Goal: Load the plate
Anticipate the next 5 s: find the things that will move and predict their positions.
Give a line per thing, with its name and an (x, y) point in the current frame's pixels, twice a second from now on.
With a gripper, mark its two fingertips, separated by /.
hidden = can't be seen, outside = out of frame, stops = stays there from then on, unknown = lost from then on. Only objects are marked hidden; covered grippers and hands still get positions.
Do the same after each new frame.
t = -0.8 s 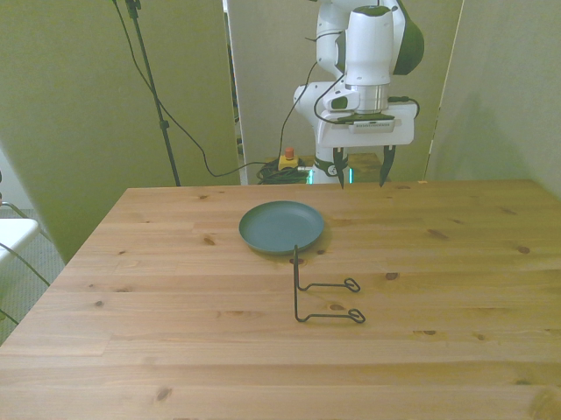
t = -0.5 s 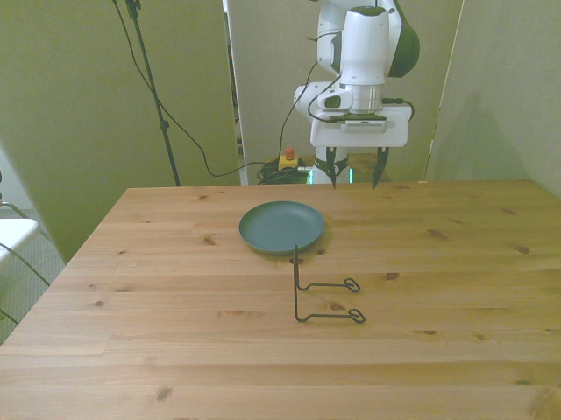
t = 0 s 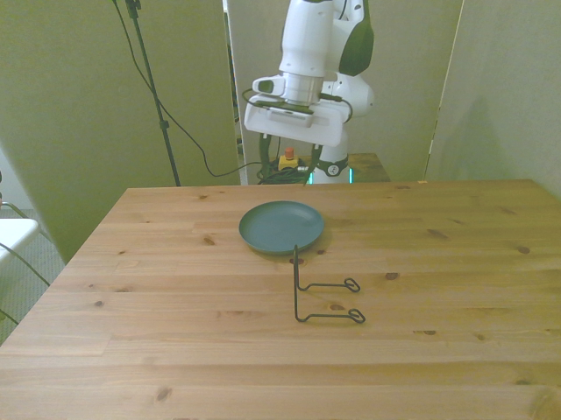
teal plate: (281, 228) (281, 228) (284, 228) (285, 228) (285, 228) (285, 228) (285, 228) (287, 228) (290, 227) (295, 223) (320, 203)
robot gripper: (265, 179)/(304, 186) (206, 188)/(240, 199) (208, 199)/(244, 201) (219, 207)/(254, 203) (229, 215)/(263, 210) (234, 224)/(267, 219) (240, 227)/(266, 222) (246, 226)/(260, 223) (249, 224)/(255, 223) (254, 219)/(258, 217) (277, 195)/(280, 193)

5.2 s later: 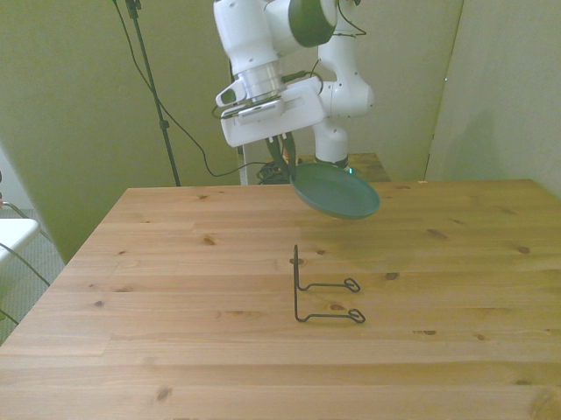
teal plate: (335, 191) (365, 175) (356, 197) (341, 221) (331, 234) (325, 244) (322, 246) (319, 245) (315, 245) (312, 249) (309, 252)
robot gripper: (290, 182)/(294, 179) (318, 150)/(322, 146) (314, 158)/(319, 155) (306, 176)/(312, 175) (301, 189)/(309, 187) (298, 200)/(308, 198) (297, 202)/(306, 201) (294, 199)/(304, 199) (291, 199)/(301, 199) (287, 203)/(297, 203) (283, 207)/(293, 208)

